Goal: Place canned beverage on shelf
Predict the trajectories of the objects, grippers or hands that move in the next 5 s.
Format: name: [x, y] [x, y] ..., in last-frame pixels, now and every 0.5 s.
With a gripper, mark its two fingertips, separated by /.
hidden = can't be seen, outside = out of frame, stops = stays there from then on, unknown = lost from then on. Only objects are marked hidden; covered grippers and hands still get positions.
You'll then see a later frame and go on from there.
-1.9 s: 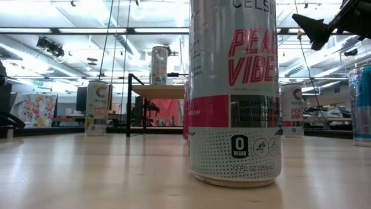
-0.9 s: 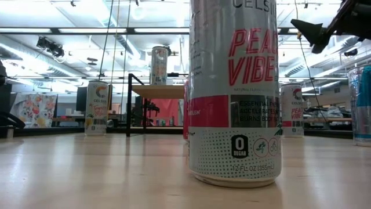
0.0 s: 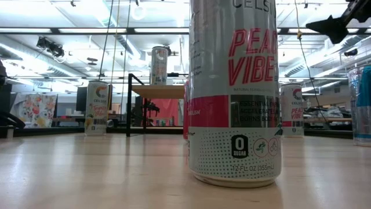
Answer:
robot's left gripper: outside outside outside outside outside outside outside outside outside outside [179, 3]/outside
robot's right gripper: outside/[308, 21] [335, 22]/[319, 50] [357, 43]/[344, 71] outside/[361, 80] outside/[369, 87] outside/[370, 93] outside [362, 75]/[358, 85] [311, 34]/[309, 46] [264, 26]/[266, 36] [233, 38]/[237, 44]

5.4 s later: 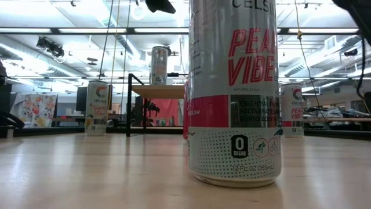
robot's left gripper: [174, 12]/outside [171, 18]/[167, 4] [168, 20]/[163, 6] stops
robot's right gripper: [226, 44]/[231, 48] [221, 52]/[226, 57] [225, 55]/[232, 59] [224, 54]/[232, 60] [227, 61]/[236, 66] [228, 60]/[237, 65] [229, 60]/[238, 65] [231, 64]/[240, 69] [234, 63]/[242, 68] [232, 63]/[240, 67] [228, 63]/[237, 67]

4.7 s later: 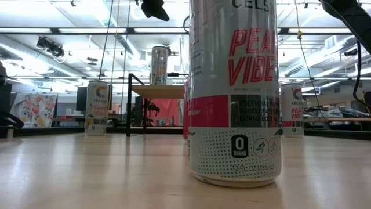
robot's right gripper: [230, 63]/[238, 67] [228, 63]/[237, 67] [220, 49]/[228, 55] [230, 17]/[238, 25] [249, 9]/[258, 17] [256, 12]/[267, 20] [283, 39]/[296, 42] [280, 45]/[293, 48] [278, 43]/[290, 48] [275, 42]/[290, 48] [280, 55]/[296, 57]

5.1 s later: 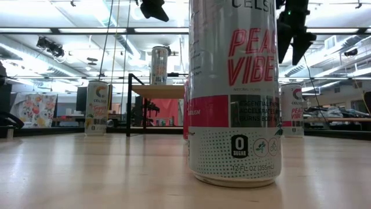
white and pink Celsius Peach Vibe can: [292, 110] [292, 110] [292, 110] [292, 110] [292, 108] [294, 102] [295, 92] [292, 64] [283, 43] hidden hidden
robot's right gripper: [280, 60]/[296, 62] [282, 76]/[299, 76] [285, 84]/[302, 84] [287, 91]/[302, 90] [285, 92]/[298, 91] [287, 92]/[299, 91] [287, 71]/[298, 72] [287, 43]/[298, 45] [275, 19]/[285, 25] [246, 19]/[255, 27] [232, 31]/[241, 38]

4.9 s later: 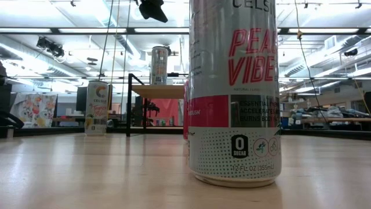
robot's right gripper: [234, 28]/[243, 35] [226, 40]/[235, 46] [228, 40]/[237, 47] [226, 38]/[235, 46] [227, 40]/[236, 47] [224, 45]/[233, 51] [222, 47]/[230, 53] [222, 47]/[230, 53] [220, 45]/[229, 53] [217, 44]/[228, 51] [217, 43]/[229, 49]

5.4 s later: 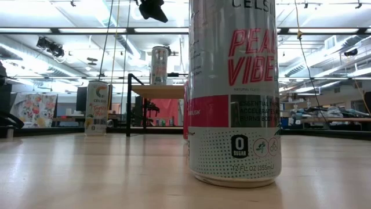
robot's right gripper: [211, 52]/[225, 56] [213, 49]/[228, 54] [213, 47]/[229, 52] [210, 46]/[226, 51] [207, 44]/[223, 49] [209, 43]/[225, 48] [208, 39]/[224, 43] [202, 14]/[214, 21] [224, 27]/[231, 30] [226, 29]/[226, 29] [221, 46]/[221, 46]

